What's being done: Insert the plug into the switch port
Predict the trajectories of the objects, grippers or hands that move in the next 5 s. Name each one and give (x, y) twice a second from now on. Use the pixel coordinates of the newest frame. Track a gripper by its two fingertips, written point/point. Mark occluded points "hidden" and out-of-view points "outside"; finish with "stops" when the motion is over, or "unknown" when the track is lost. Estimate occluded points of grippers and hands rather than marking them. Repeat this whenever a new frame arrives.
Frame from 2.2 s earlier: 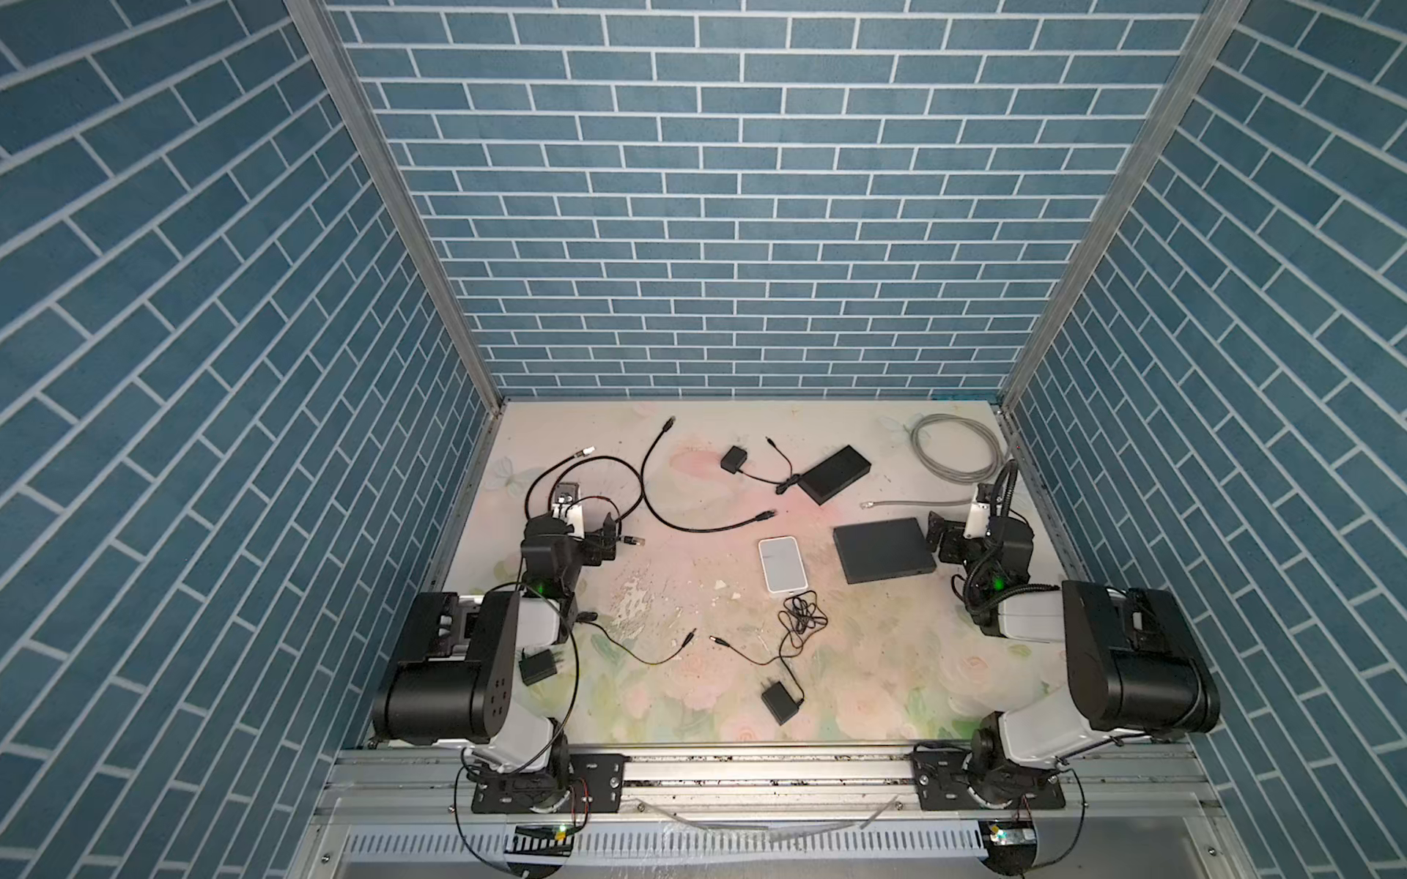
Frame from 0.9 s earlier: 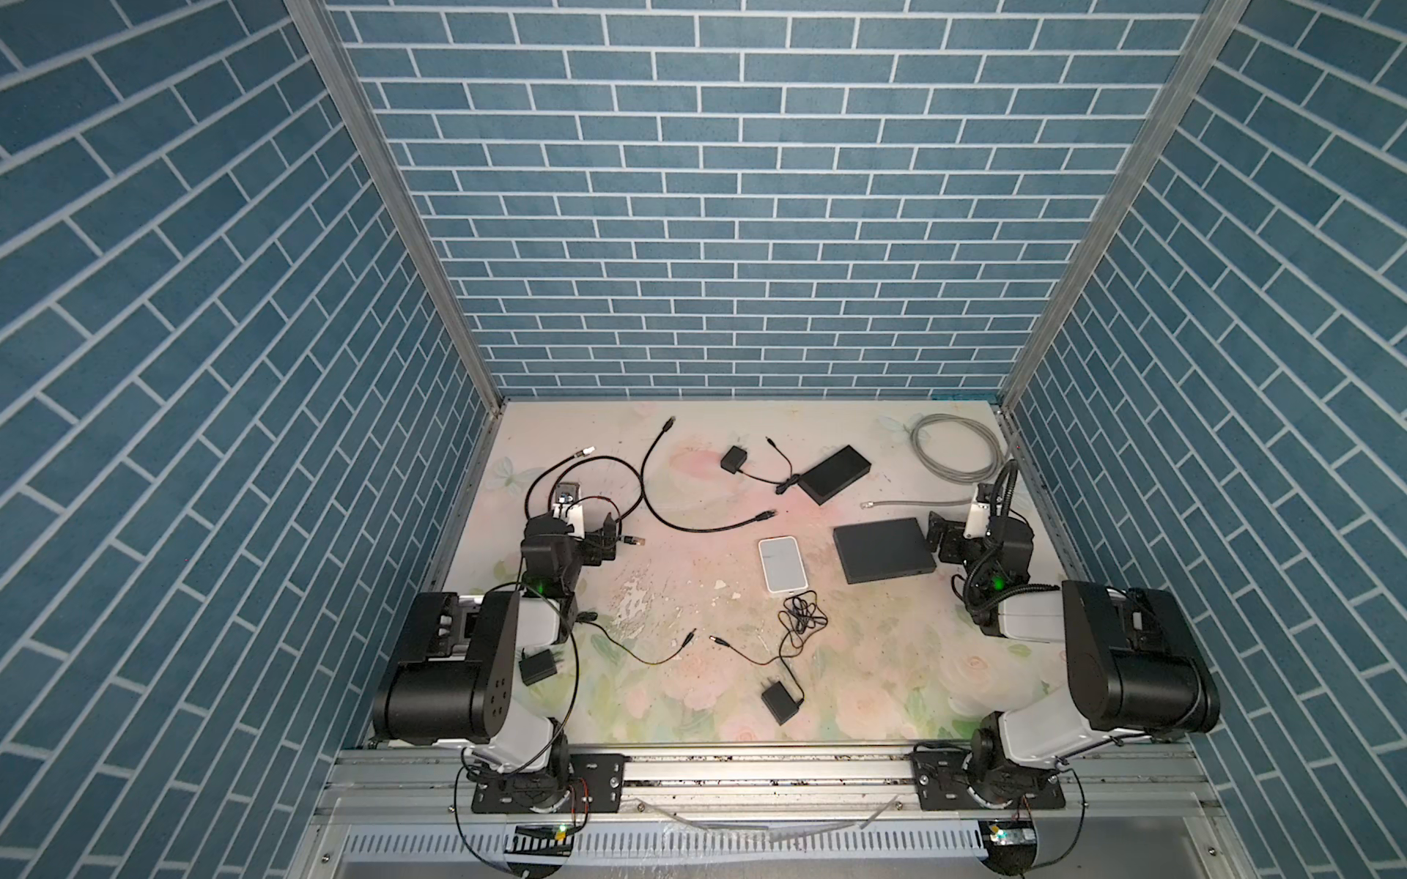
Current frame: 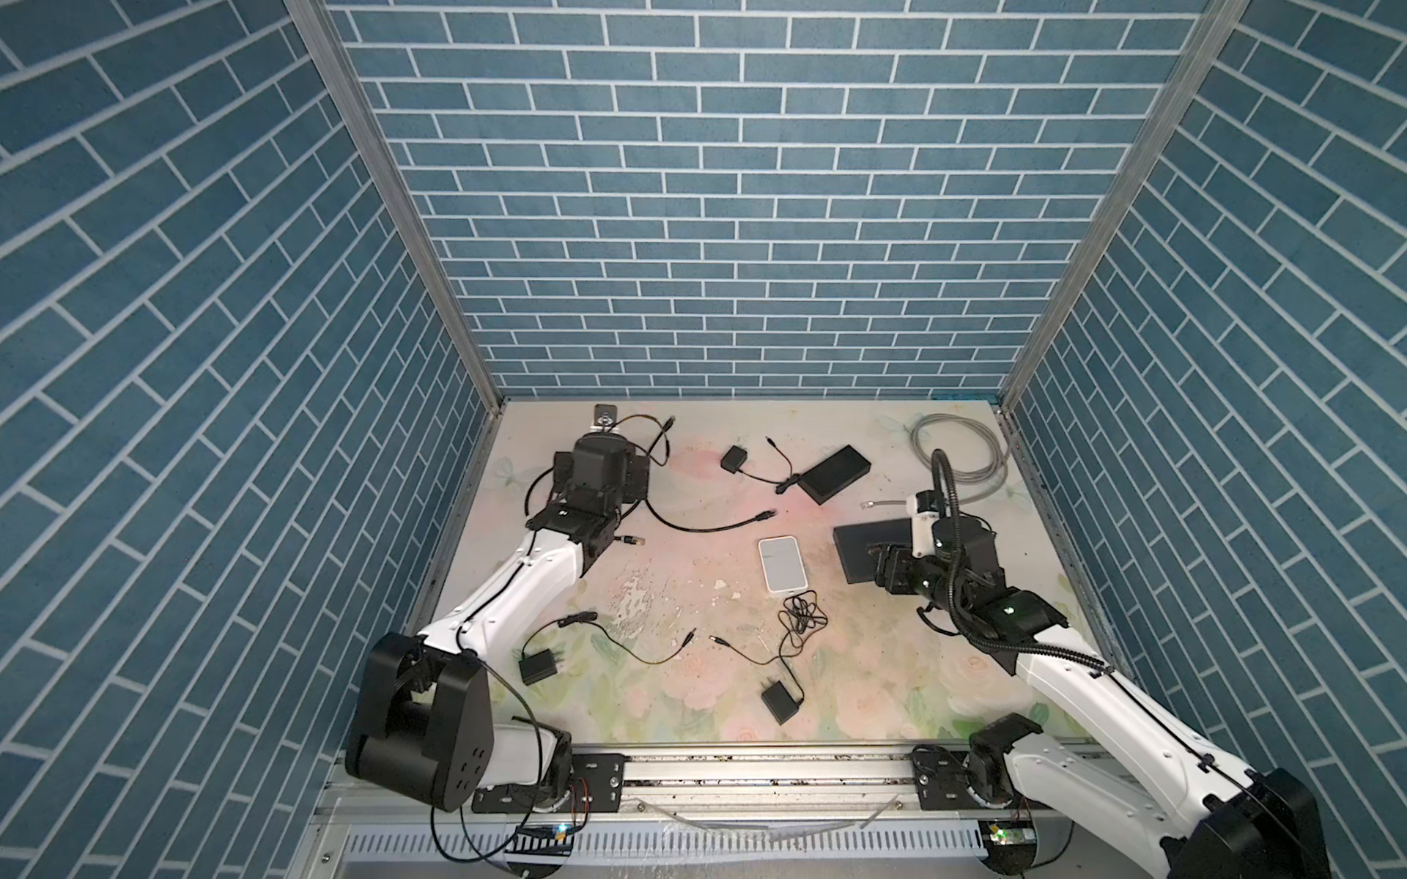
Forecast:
black power adapter with bundled cable and plug: (785, 653) (785, 653) (785, 653) (785, 653) (785, 653) (785, 653) (785, 653) (791, 651) (818, 652) (862, 663) (860, 659)
robot's left gripper: (573, 457)/(629, 460) (587, 505)/(642, 505) (562, 506)/(617, 499) (562, 505)/(617, 498) (578, 492)/(633, 490) (573, 494)/(629, 489) (569, 497)/(624, 491) (594, 494)/(647, 494) (706, 466)/(754, 479) (827, 492)/(870, 517) (845, 511)/(885, 535)
robot's right gripper: (870, 547)/(900, 549) (752, 613)/(771, 599) (718, 654)/(731, 637) (728, 646)/(729, 645) (760, 557)/(761, 556) (729, 644)/(738, 632) (718, 647)/(720, 643) (725, 611)/(725, 611) (872, 547)/(872, 547) (948, 597)/(949, 597) (947, 597)/(948, 597)

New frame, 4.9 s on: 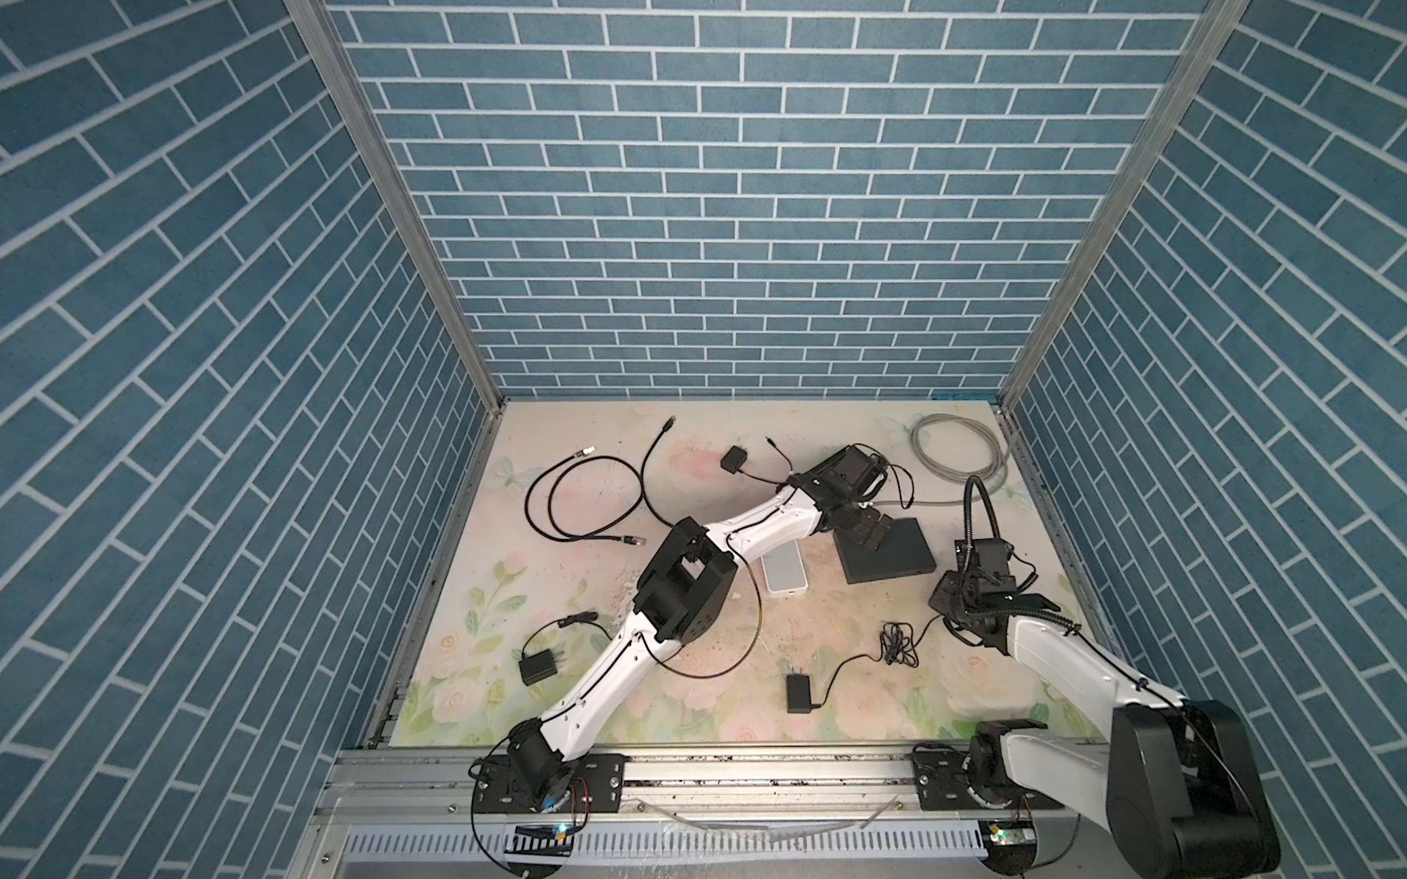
dark grey network switch: (884, 549) (869, 545) (860, 543) stops
robot's left gripper: (842, 509)/(883, 533) (839, 523)/(877, 547) (804, 509)/(842, 531) (820, 488)/(856, 510) (828, 501)/(863, 524) (821, 504)/(858, 522) (820, 512)/(857, 526) (823, 517)/(859, 529) (822, 507)/(860, 519) (815, 509)/(853, 521) (810, 507)/(839, 514)
robot's right gripper: (952, 600)/(953, 600) (923, 564)/(923, 564) (908, 547)/(909, 547) (912, 585)/(912, 585) (927, 561)/(928, 561) (915, 568)/(915, 568) (908, 562)/(908, 561) (910, 545)/(910, 544) (912, 542)/(913, 542) (913, 548)/(913, 547) (888, 533)/(888, 532)

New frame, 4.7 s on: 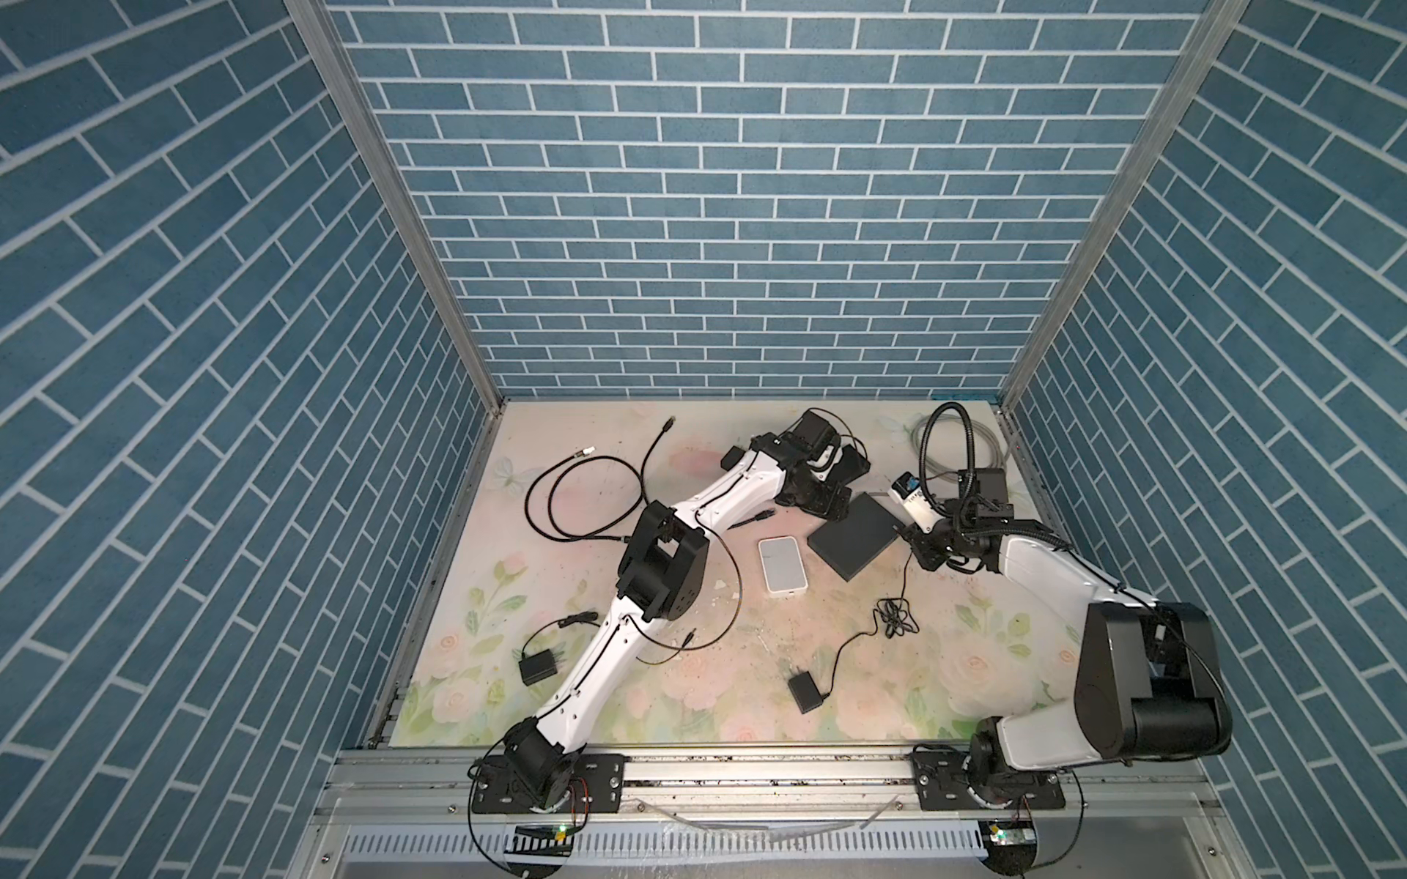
robot's left gripper: (806, 503)/(845, 515) (826, 504)/(850, 507) (845, 512)/(863, 510) (850, 515)/(860, 513) (852, 516)/(855, 515) (844, 510)/(846, 509) (838, 509)/(840, 508) (837, 509)/(839, 508) (839, 512)/(841, 512) (839, 509)/(841, 509) (805, 494)/(830, 493)
robot's right gripper: (905, 535)/(905, 535) (878, 535)/(879, 534) (866, 529)/(866, 529) (861, 525)/(862, 525) (854, 524)/(855, 524) (850, 528)/(856, 523) (845, 536)/(853, 529) (839, 532)/(848, 524) (834, 526)/(842, 519) (835, 522)/(836, 521) (847, 529)/(848, 528)

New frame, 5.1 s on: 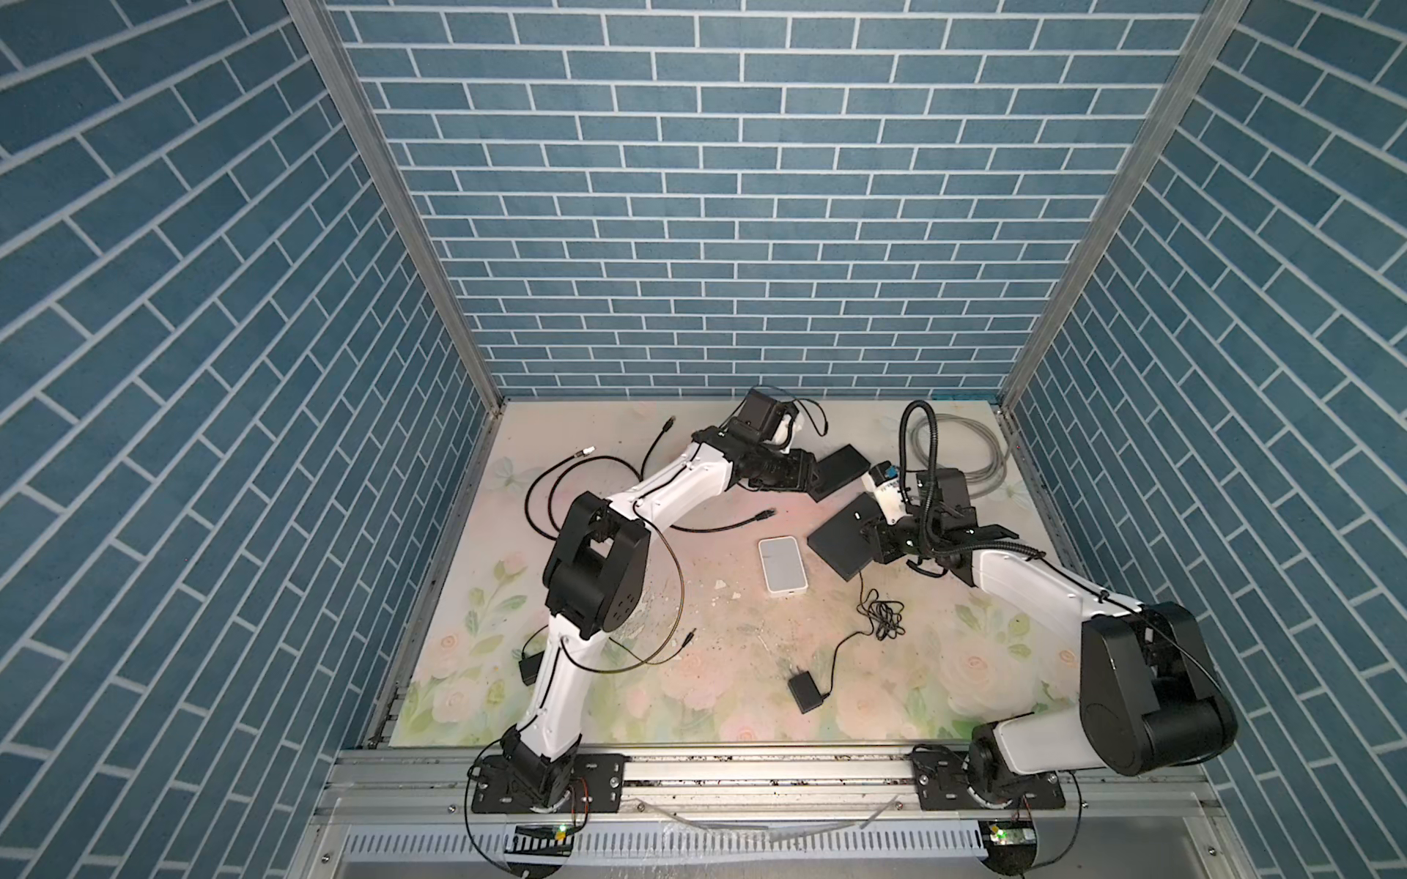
dark grey network switch: (851, 536) (848, 534) (845, 533) (818, 525) (816, 523) (813, 523) (816, 525) (827, 536) stops
robot's left gripper: (796, 481)/(822, 482) (817, 503)/(846, 515) (816, 516)/(845, 531) (799, 506)/(825, 525) (786, 516)/(808, 535) (798, 498)/(820, 518) (803, 492)/(825, 512) (823, 511)/(841, 528) stops
robot's right gripper: (859, 529)/(860, 528) (910, 534)/(912, 534) (893, 546)/(894, 546) (837, 544)/(839, 545) (835, 543)/(837, 544) (872, 569)/(873, 569) (868, 559)/(870, 559) stops

